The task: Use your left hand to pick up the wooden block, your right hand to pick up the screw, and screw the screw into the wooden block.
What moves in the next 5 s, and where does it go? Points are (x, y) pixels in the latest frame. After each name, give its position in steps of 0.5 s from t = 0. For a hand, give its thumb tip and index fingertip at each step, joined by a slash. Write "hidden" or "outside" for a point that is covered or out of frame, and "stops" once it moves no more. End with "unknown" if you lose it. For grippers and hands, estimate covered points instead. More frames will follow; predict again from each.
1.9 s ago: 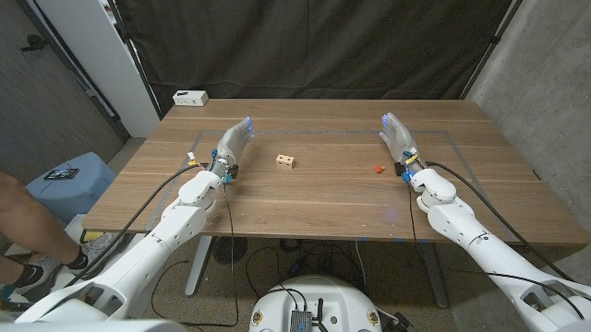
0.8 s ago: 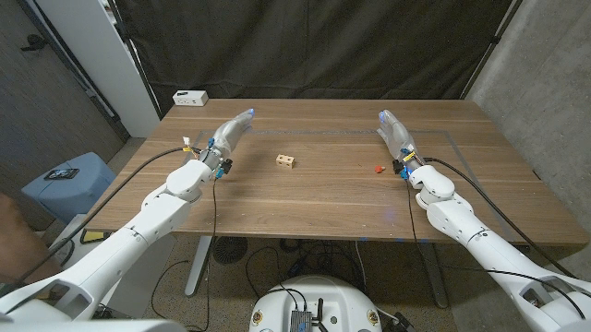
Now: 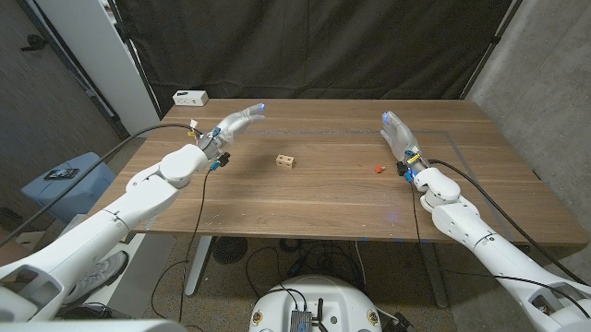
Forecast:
left robot hand: (264, 117)/(262, 106) (270, 125)/(271, 110) (274, 132)/(279, 115) (276, 137)/(284, 119) (277, 142)/(288, 122) (278, 148)/(290, 127) (279, 153)/(291, 133) (279, 159)/(292, 138) (279, 163)/(292, 143) (277, 164)/(289, 144) (277, 165)/(288, 147)
right robot hand: (381, 131)/(385, 115) (384, 133)/(388, 117) (386, 134)/(391, 119) (388, 135)/(393, 119) (389, 136)/(394, 121) (389, 138)/(395, 122) (389, 139)/(394, 123) (388, 140)/(394, 124) stops

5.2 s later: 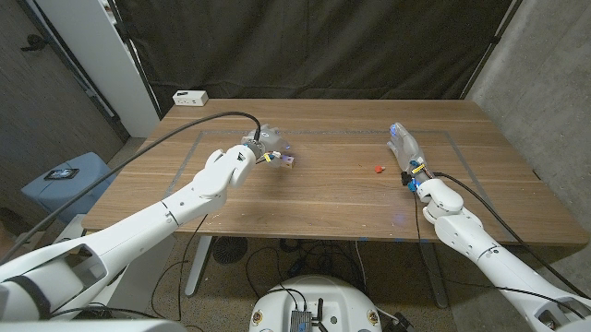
wooden block with holes: (285, 161) (285, 161) (285, 161) (285, 161) (285, 162) (284, 162) (284, 162) (284, 162) (286, 155) (287, 148) (290, 141)
left robot hand: (277, 165)/(289, 149) (279, 167)/(290, 151) (279, 167)/(291, 153) (280, 168)/(291, 155) (280, 168)/(290, 156) (280, 168)/(289, 157) (280, 168)/(287, 158) (280, 167)/(287, 156) (281, 162)/(287, 149) (284, 155)/(288, 143) (289, 148)/(289, 137)

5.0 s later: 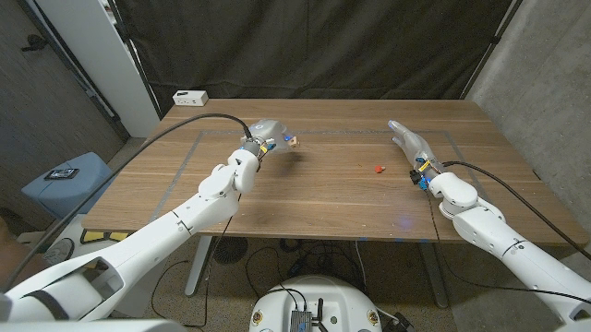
wooden block with holes: (290, 141) (294, 134) (297, 131) (299, 129) (299, 130) (299, 132) (298, 133) (299, 134) (300, 135) stops
left robot hand: (289, 148)/(289, 137) (295, 142)/(292, 131) (298, 139)/(294, 128) (300, 136)/(294, 127) (300, 137)/(295, 127) (299, 139)/(294, 129) (298, 139)/(293, 130) (299, 139)/(294, 131) (300, 140)/(295, 132) stops
right robot hand: (393, 138)/(390, 124) (394, 136)/(389, 122) (388, 127)/(388, 121) (386, 132)/(386, 122) (385, 139)/(383, 126) (385, 147)/(381, 131) (384, 153)/(378, 136) (384, 159)/(375, 139) (385, 164)/(373, 142) (385, 167)/(371, 145) (385, 169)/(369, 148)

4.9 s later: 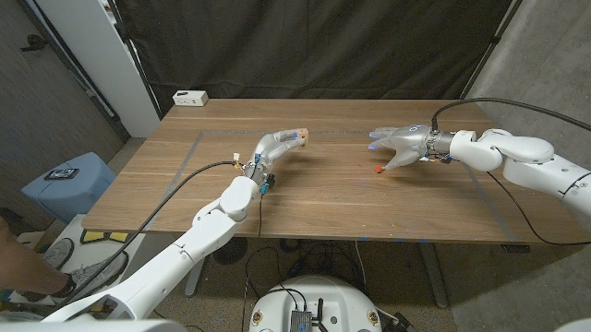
right robot hand: (385, 169)/(369, 148) (386, 172)/(368, 150) (387, 173)/(369, 153) (386, 175)/(369, 156) (385, 176)/(370, 159) (384, 176)/(371, 160) (383, 175)/(372, 161) stops

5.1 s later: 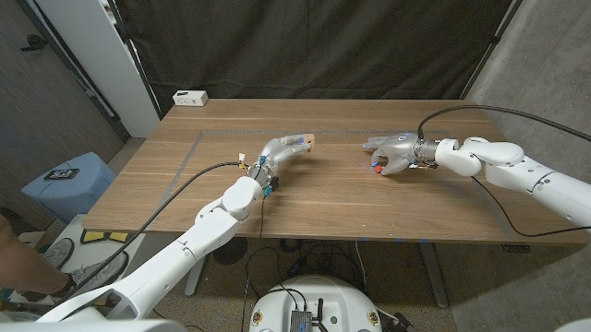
screw with red head: (380, 169) (380, 169) (380, 169) (380, 169) (380, 169) (380, 169) (380, 169) (380, 168) (380, 165) (380, 162) (378, 156)
right robot hand: (382, 173)/(373, 165) (383, 173)/(374, 166) (383, 173)/(375, 166) (383, 173)/(375, 166) (383, 173)/(375, 166) (383, 173)/(375, 166) (382, 172)/(375, 166) (382, 172)/(375, 165) (382, 169)/(376, 162) (381, 166)/(377, 159) (380, 161)/(376, 153)

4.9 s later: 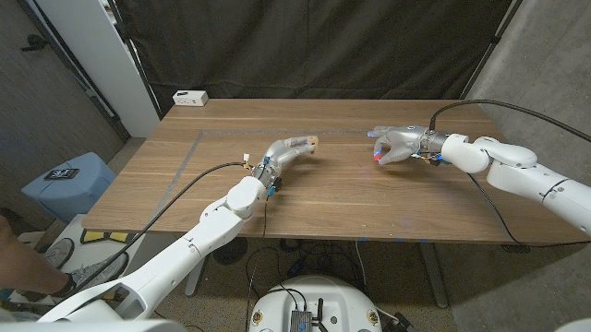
wooden block with holes: (312, 145) (314, 145) (316, 147) (320, 148) (324, 148) (327, 148) (331, 148) (334, 148) stops
screw with red head: (378, 158) (377, 152) (377, 146) (378, 140) (377, 133) (377, 127) (376, 122) (376, 117) (374, 114) (369, 115) (365, 117)
left robot hand: (310, 148)/(307, 143) (313, 149)/(308, 143) (315, 151)/(311, 144) (319, 152)/(314, 146) (323, 152)/(318, 145) (326, 151)/(322, 144) (331, 150)/(326, 144) (333, 151)/(329, 145) stops
right robot hand: (380, 162)/(376, 154) (378, 157)/(376, 148) (377, 151)/(377, 142) (376, 145)/(378, 137) (375, 138)/(378, 131) (374, 131)/(378, 125) (374, 125)/(378, 120) (373, 121)/(378, 115) (371, 118)/(377, 113) (367, 119)/(372, 113) (362, 121)/(368, 115)

